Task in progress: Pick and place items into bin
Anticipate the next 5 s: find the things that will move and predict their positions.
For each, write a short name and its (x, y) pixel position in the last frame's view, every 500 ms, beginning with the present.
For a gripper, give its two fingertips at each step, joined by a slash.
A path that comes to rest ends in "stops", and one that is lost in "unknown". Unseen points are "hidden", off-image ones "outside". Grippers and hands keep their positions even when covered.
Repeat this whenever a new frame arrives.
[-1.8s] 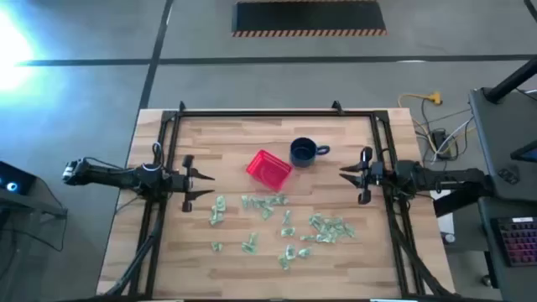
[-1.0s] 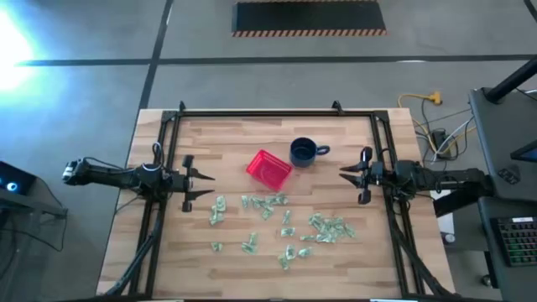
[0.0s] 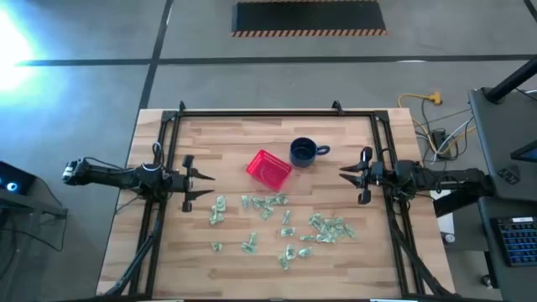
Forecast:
green wrapped candy: (221, 203) (221, 203) (221, 203) (221, 203) (221, 203) (221, 203) (221, 203) (222, 203) (239, 190) (259, 170) (273, 173)
robot's left gripper: (216, 182)/(215, 191) (216, 182)/(215, 191) (214, 178)/(214, 188) (213, 175)/(213, 184) (221, 186)/(221, 194) (226, 190)/(225, 198) (223, 197)/(222, 205) (222, 200)/(221, 204) (231, 192)/(231, 192) (260, 167)/(260, 168) (269, 160)/(270, 164)
robot's right gripper: (339, 174)/(339, 170) (340, 172)/(340, 169) (342, 174)/(341, 171) (335, 179)/(335, 176) (330, 181)/(330, 178) (327, 179)/(327, 174) (314, 186)/(312, 176) (305, 191)/(303, 181) (305, 192)/(303, 183) (305, 195)/(304, 187) (307, 199)/(305, 191)

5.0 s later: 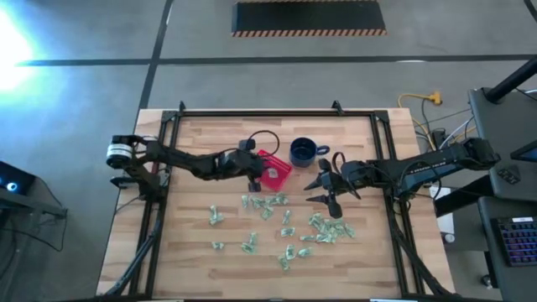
green wrapped candy: (318, 219) (318, 219) (318, 218) (316, 212) (314, 206) (301, 195) (284, 175) (272, 170) (267, 170) stops
robot's left gripper: (269, 160)/(270, 164) (264, 164)/(265, 171) (260, 167)/(261, 175) (260, 168)/(261, 176) (260, 168)/(261, 176) (259, 169)/(259, 177) (253, 181)/(253, 188) (243, 194)/(242, 201) (243, 199)/(242, 207) (248, 202)/(247, 209) (247, 203)/(247, 203)
robot's right gripper: (307, 199)/(305, 191) (312, 209)/(311, 202) (318, 218)/(318, 212) (318, 215)/(317, 209) (316, 205)/(316, 203) (303, 191)/(303, 191) (287, 170)/(287, 169) (273, 167)/(273, 165) (276, 173)/(276, 167) (286, 189)/(287, 183) (294, 200)/(294, 196)

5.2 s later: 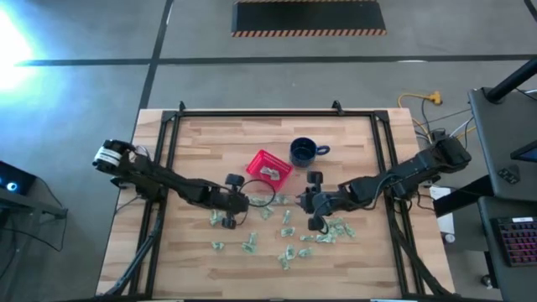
green wrapped candy: hidden (255, 174) (263, 156) (266, 165) stops
green wrapped candy: (286, 217) (286, 217) (286, 217) (286, 217) (286, 217) (286, 217) (285, 217) (281, 212) (278, 197) (275, 183) (272, 176)
robot's left gripper: (248, 202)/(248, 203) (257, 175)/(257, 175) (263, 157)/(263, 158) (264, 156)/(265, 163) (254, 170)/(254, 178) (252, 180)/(252, 189) (250, 189)/(249, 198) (239, 197)/(239, 206) (235, 205)/(234, 214) (232, 208)/(231, 216) (231, 211)/(230, 219)
robot's right gripper: (297, 202)/(297, 198) (298, 202)/(298, 198) (297, 206)/(297, 202) (288, 222)/(286, 217) (286, 223)/(284, 213) (289, 221)/(288, 213) (289, 217)/(289, 217) (280, 204)/(280, 204) (278, 172)/(278, 171) (278, 168)/(278, 168) (276, 173)/(277, 169)

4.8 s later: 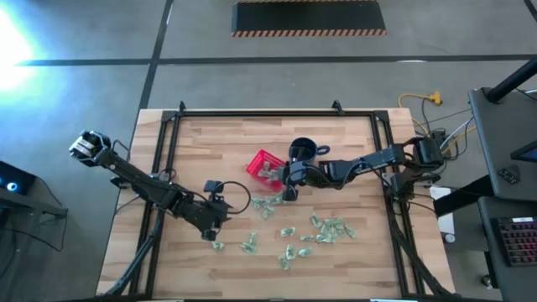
green wrapped candy: hidden hidden hidden hidden hidden (256, 182) (260, 169) (263, 162) (264, 165) stops
robot's left gripper: (232, 208)/(231, 216) (215, 214)/(215, 222) (222, 217)/(221, 224) (220, 217)/(219, 223) (224, 221)/(223, 221) (252, 196)/(252, 197) (259, 164)/(259, 164) (263, 160)/(263, 161) (263, 156)/(263, 165) stops
robot's right gripper: (276, 172)/(277, 169) (275, 188)/(275, 183) (275, 192)/(275, 187) (275, 191)/(275, 187) (277, 192)/(277, 188) (281, 196)/(281, 192) (291, 209)/(290, 206) (300, 216)/(300, 212) (303, 215)/(302, 212) (313, 222)/(314, 216) (315, 221)/(316, 213)

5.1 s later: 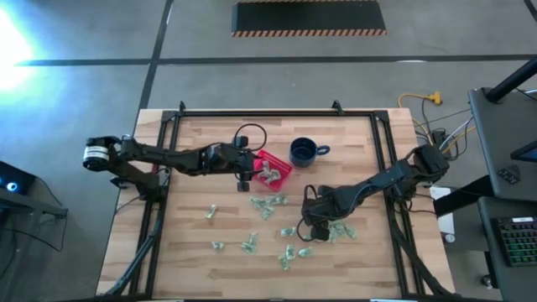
green wrapped candy: hidden hidden (285, 180) (281, 177) (277, 172) (272, 168) stops
green wrapped candy: (211, 211) (211, 211) (211, 211) hidden hidden hidden hidden hidden (250, 179) (256, 175) (263, 171)
robot's left gripper: (262, 158)/(263, 168) (261, 162)/(262, 172) (250, 179)/(249, 189) (234, 198)/(233, 208) (229, 205)/(228, 214) (212, 204)/(212, 213) (213, 205)/(213, 213) (217, 207)/(217, 208) (244, 180)/(244, 181) (259, 163)/(259, 163) (263, 160)/(263, 167)
robot's right gripper: (315, 219)/(316, 213) (310, 209)/(310, 209) (291, 181)/(291, 181) (280, 166)/(280, 166) (279, 163)/(280, 159) (277, 169)/(278, 164) (277, 175)/(277, 171) (286, 190)/(286, 187) (312, 215)/(312, 212) (321, 219)/(321, 216) (330, 221)/(331, 218)

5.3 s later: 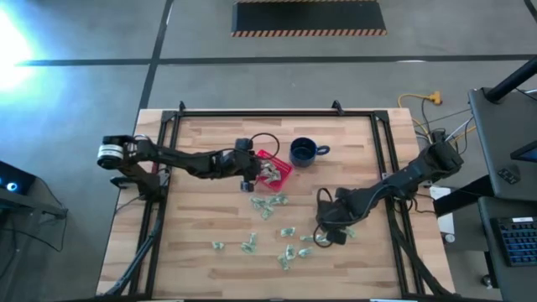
green wrapped candy: hidden hidden hidden hidden (291, 185) (280, 173) (274, 168) stops
robot's left gripper: (263, 158)/(263, 166) (263, 158)/(264, 167) (263, 161)/(264, 170) (249, 169)/(250, 178) (243, 197)/(241, 206) (249, 204)/(246, 213) (253, 195)/(252, 204) (254, 195)/(252, 204) (254, 195)/(252, 203) (255, 196)/(254, 204) (251, 200)/(251, 200)
robot's right gripper: (334, 221)/(335, 218) (334, 224)/(335, 218) (334, 221)/(334, 220) (312, 205)/(312, 205) (288, 181)/(288, 181) (279, 167)/(279, 167) (275, 167)/(275, 167) (274, 170)/(275, 163) (273, 175)/(274, 169) (275, 181)/(276, 175) (283, 185)/(284, 181)

